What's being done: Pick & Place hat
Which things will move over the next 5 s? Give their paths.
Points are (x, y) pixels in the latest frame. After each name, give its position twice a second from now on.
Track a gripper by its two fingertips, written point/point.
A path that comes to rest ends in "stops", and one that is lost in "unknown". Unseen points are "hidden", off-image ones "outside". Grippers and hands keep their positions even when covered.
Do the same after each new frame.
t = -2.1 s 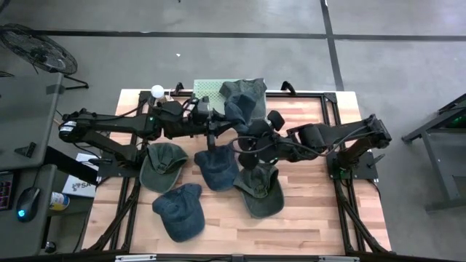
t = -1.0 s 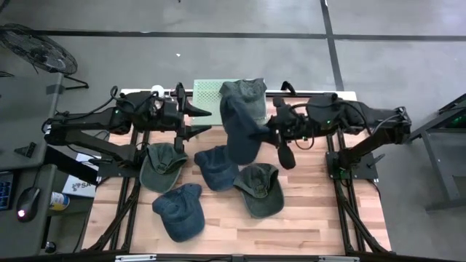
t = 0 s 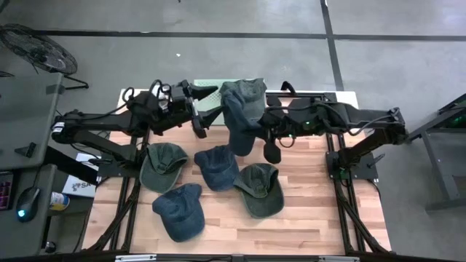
dark blue baseball cap: (242, 124) (240, 124) (239, 127) (236, 130) (232, 122) (225, 111) (215, 99) (214, 95) (215, 92) (214, 97) (213, 99)
robot's left gripper: (219, 87)/(227, 106) (226, 89)/(234, 107) (229, 94)/(234, 107) (231, 101)/(231, 101) (230, 97)/(230, 98) (213, 76)/(213, 76) (211, 74)/(211, 74) (211, 73)/(211, 73) (207, 70)/(207, 70) (211, 79)/(211, 79) (210, 78)/(210, 78)
robot's right gripper: (244, 130)/(244, 130) (241, 130)/(241, 129) (240, 132)/(240, 132) (240, 136)/(240, 136) (245, 139)/(245, 132) (285, 110)/(290, 101) (300, 105)/(307, 97) (284, 126)/(288, 117) (293, 128)/(296, 119) stops

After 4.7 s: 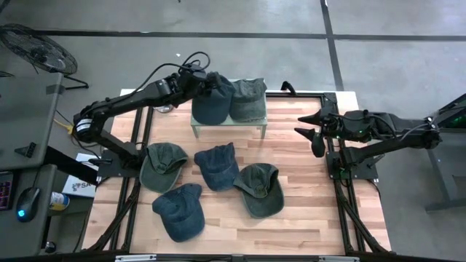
robot's left gripper: (211, 79)/(211, 79) (211, 79)/(211, 79) (214, 83)/(215, 83) (216, 81)/(222, 80) (217, 78)/(223, 78) (219, 79)/(225, 80) (214, 75)/(221, 76) (212, 70)/(218, 72) (222, 79)/(227, 83) (228, 91)/(231, 96) (229, 94)/(232, 99)
robot's right gripper: (294, 129)/(297, 120) (294, 130)/(297, 121) (294, 131)/(297, 122) (294, 131)/(297, 122) (294, 132)/(297, 123) (294, 133)/(296, 124) (294, 134)/(296, 125) (295, 136)/(298, 128) (287, 149)/(291, 144) (282, 172)/(286, 169) (280, 192)/(285, 188)

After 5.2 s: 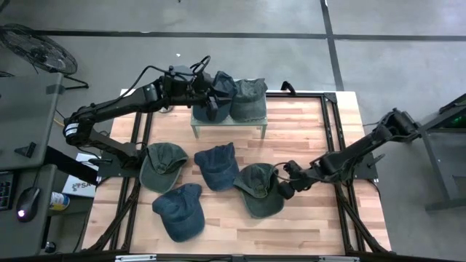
dark green baseball cap: (260, 190) (260, 190) (262, 187) (267, 178) (272, 171) (276, 168) (280, 165) (286, 162) (301, 160) (307, 153) (298, 136)
robot's left gripper: (229, 94)/(232, 100) (229, 96)/(231, 102) (229, 97)/(231, 102) (230, 101)/(232, 106) (235, 104)/(237, 109) (242, 108)/(244, 113) (255, 111)/(257, 116) (261, 111)/(262, 118) (263, 118)/(263, 128) (262, 124)/(263, 136) (260, 114)/(262, 125)
robot's right gripper: (277, 194)/(282, 190) (273, 199)/(278, 196) (274, 196)/(275, 195) (277, 193)/(277, 192) (295, 171)/(295, 171) (303, 153)/(303, 152) (308, 155)/(308, 155) (312, 155)/(312, 155) (325, 153)/(325, 153) (328, 155)/(328, 154) (319, 138)/(319, 138)

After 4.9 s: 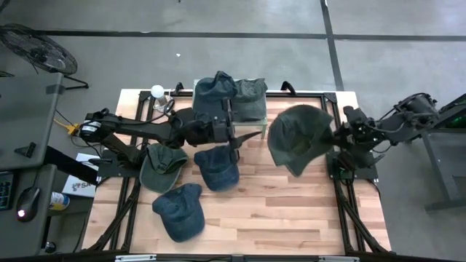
dark green baseball cap: (301, 138) (285, 131) (279, 138) (277, 140) (276, 141) (274, 141) (268, 138) (260, 130) (261, 123) (264, 119) (267, 116)
robot's left gripper: (261, 119)/(263, 130) (260, 114)/(262, 123) (256, 114)/(262, 127) (255, 115)/(261, 128) (258, 123)/(261, 130) (260, 129)/(260, 129) (260, 129)/(260, 129) (259, 125)/(259, 125) (257, 110)/(257, 110) (264, 108)/(264, 108) (265, 108)/(265, 108)
robot's right gripper: (321, 141)/(321, 141) (309, 133)/(309, 133) (305, 138)/(305, 137) (303, 139)/(303, 139) (302, 140)/(302, 140) (302, 140)/(302, 140) (303, 141)/(304, 138) (314, 133)/(314, 132) (312, 118)/(312, 118) (290, 137)/(291, 133) (261, 145)/(269, 130)

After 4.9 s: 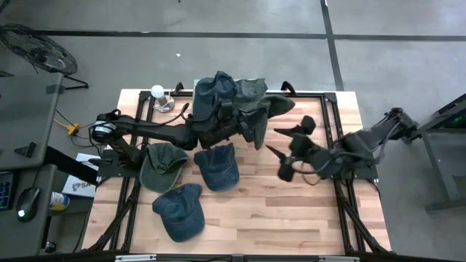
dark green baseball cap: (267, 116) (270, 118) (274, 120) (275, 120) (275, 120) (275, 121) (275, 118) (275, 117) (274, 116) (279, 113) (284, 111)
robot's left gripper: (265, 109)/(265, 109) (267, 110)/(267, 110) (269, 114)/(269, 114) (270, 117)/(270, 117) (270, 117)/(270, 117) (270, 117)/(270, 117) (269, 113)/(269, 113) (269, 113)/(269, 113) (269, 109)/(269, 109) (275, 101)/(275, 101) (281, 104)/(281, 104)
robot's right gripper: (267, 145)/(274, 130) (252, 146)/(261, 133) (254, 140)/(263, 130) (257, 137)/(260, 134) (257, 138)/(257, 138) (256, 142)/(256, 141) (253, 144)/(259, 135) (252, 140)/(258, 132) (259, 148)/(265, 137) (263, 142)/(273, 127) (260, 133)/(272, 120)

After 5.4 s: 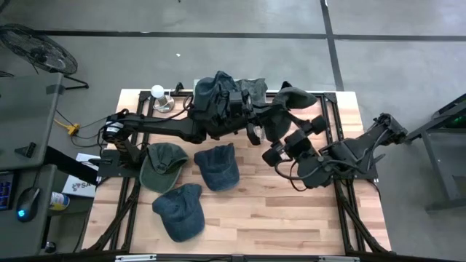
dark green baseball cap: (286, 110) (285, 108) (284, 109) (285, 113) (289, 126) (292, 149) (293, 154) (296, 162) (290, 163) (284, 163) (281, 164)
robot's left gripper: (281, 105)/(281, 105) (281, 106)/(281, 106) (281, 108)/(281, 108) (282, 109)/(282, 116) (283, 116)/(282, 135) (276, 108)/(278, 127) (276, 114)/(277, 133) (278, 124)/(277, 142) (278, 129)/(276, 147) stops
robot's right gripper: (271, 120)/(286, 110) (270, 118)/(283, 108) (268, 120)/(269, 120) (273, 125)/(273, 125) (285, 131)/(285, 131) (291, 139)/(291, 139) (296, 146)/(296, 146) (305, 156)/(305, 156) (298, 161)/(298, 161) (288, 158)/(288, 158) (287, 158)/(287, 158)

